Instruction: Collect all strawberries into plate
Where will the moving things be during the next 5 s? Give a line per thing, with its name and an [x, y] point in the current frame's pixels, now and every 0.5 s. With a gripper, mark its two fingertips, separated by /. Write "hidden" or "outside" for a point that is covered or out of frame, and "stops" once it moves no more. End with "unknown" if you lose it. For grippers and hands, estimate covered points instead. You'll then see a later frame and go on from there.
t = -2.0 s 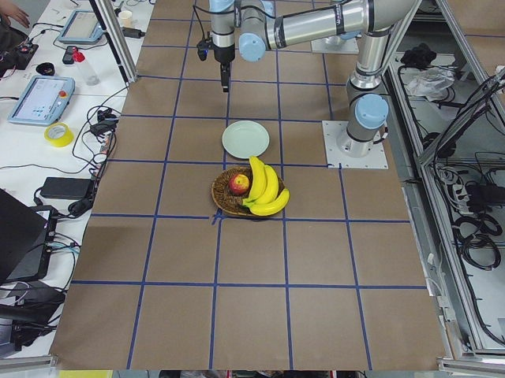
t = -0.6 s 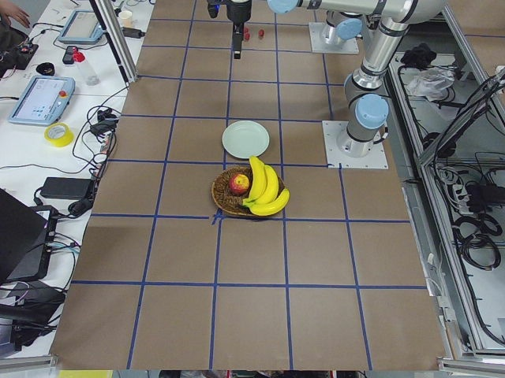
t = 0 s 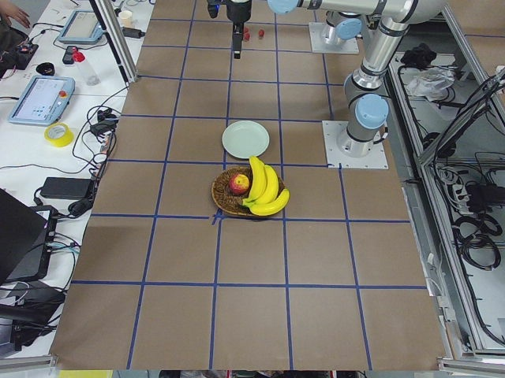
red strawberry: [261, 33] [261, 33] [261, 33] [261, 33] [261, 33] [261, 33] [259, 35] [251, 52] [243, 70] [237, 80] [232, 84]
robot's right gripper: outside [243, 18]/[245, 8] [247, 30]/[249, 20] [258, 37]/[255, 28] [264, 40]/[260, 32] [264, 39]/[262, 35] [260, 39]/[259, 35] [252, 52]/[252, 47] [244, 73]/[245, 68] [242, 85]/[243, 80] [242, 88]/[244, 77]

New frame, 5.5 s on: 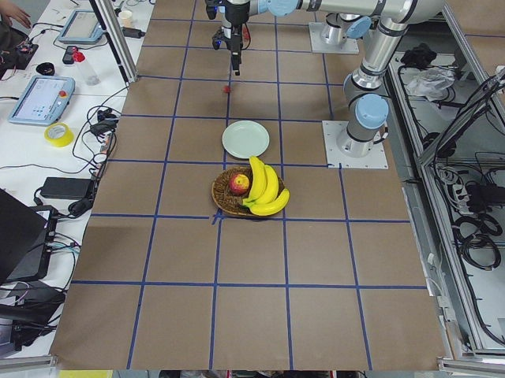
red strawberry: [226, 89] [226, 89] [226, 89] [226, 89] [226, 89] [226, 89] [224, 87] [224, 91] [229, 112] [233, 134] [235, 142]
red strawberry: [245, 31] [245, 31] [245, 31] [245, 31] [245, 31] [245, 30] [246, 27] [247, 29] [248, 45] [249, 60] hidden
robot's left gripper: [235, 60]/[236, 45] [228, 63]/[228, 47] [220, 82]/[221, 66] [217, 92]/[220, 78] [221, 94]/[223, 81] [225, 95]/[227, 83] [226, 93]/[227, 88] [221, 91]/[222, 87] [225, 120]/[226, 115] [234, 141]/[235, 136] [235, 146]/[236, 138]
robot's right gripper: [238, 77]/[240, 66] [240, 48]/[240, 39] [247, 32]/[244, 24] [250, 29]/[242, 22] [251, 35]/[240, 28] [250, 37]/[242, 32] [248, 35]/[243, 32] [249, 29]/[245, 26] [251, 42]/[249, 38] [250, 67]/[250, 62] [247, 84]/[248, 80]

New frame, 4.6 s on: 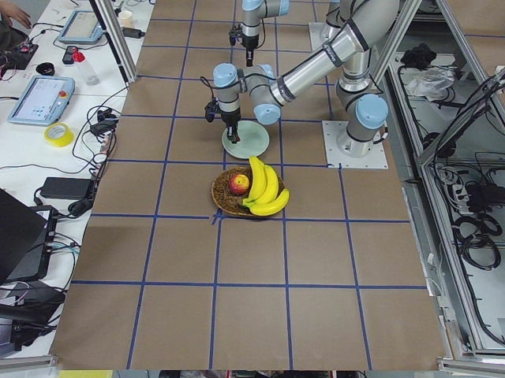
red strawberry: [234, 139] [235, 143] [235, 146] stops
red strawberry: [249, 65] hidden hidden hidden [245, 90] [245, 90] [245, 90] [245, 91] [244, 90] [239, 100] [233, 120]
robot's left gripper: [234, 143]/[235, 138] [234, 147]/[235, 136] [227, 143]/[230, 128] [223, 127]/[224, 112] [231, 105]/[226, 91] [244, 96]/[233, 85] [249, 97]/[238, 88] [247, 96]/[242, 92] [245, 94]/[242, 90] [238, 96]/[236, 92] [231, 120]/[231, 115]
robot's right gripper: [249, 73]/[250, 68] [246, 87]/[248, 83] [247, 93]/[250, 85] [240, 77]/[243, 67] [243, 51]/[242, 41] [249, 43]/[244, 33] [253, 43]/[244, 34] [254, 43]/[245, 37] [253, 42]/[248, 39] [252, 44]/[248, 40] [247, 57]/[245, 53]

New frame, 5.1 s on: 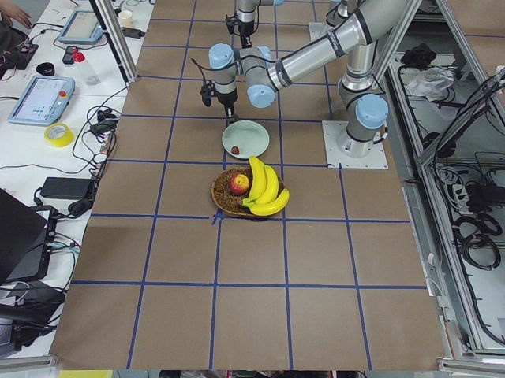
red strawberry: [235, 150] [246, 150] [253, 151] stops
red strawberry: [232, 122] [234, 138] [235, 150] stops
red strawberry: [247, 46] [243, 65] [241, 77] hidden hidden hidden [238, 90] [238, 91] stops
robot's left gripper: [232, 124]/[231, 118] [236, 145]/[236, 140] [236, 149]/[237, 137] [229, 126]/[230, 115] [229, 114]/[229, 103] [233, 93]/[232, 82] [235, 93]/[234, 83] [237, 97]/[236, 87] [238, 97]/[237, 88] [238, 96]/[237, 89] [235, 94]/[235, 88]
robot's right gripper: [246, 59]/[245, 55] [246, 77]/[246, 73] [240, 92]/[240, 88] [241, 91]/[241, 83] [237, 63]/[236, 53] [238, 35]/[237, 25] [240, 15]/[239, 4] outside outside outside outside

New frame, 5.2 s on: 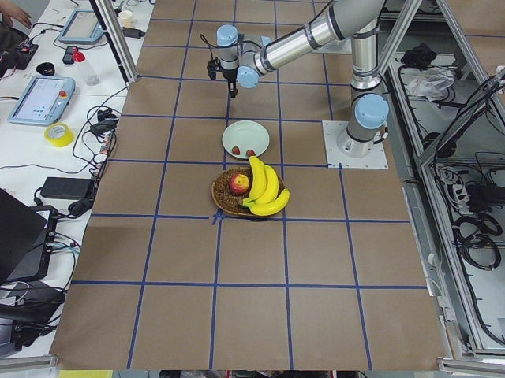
red strawberry: [234, 93] [235, 116] [237, 133] [240, 137] [244, 141] stops
robot's left gripper: [233, 98]/[233, 92] [231, 121]/[232, 115] [237, 137]/[238, 131] [232, 137]/[235, 123] [219, 102]/[223, 87] [218, 59]/[221, 46] [228, 54]/[231, 39] [235, 60]/[235, 44] stops

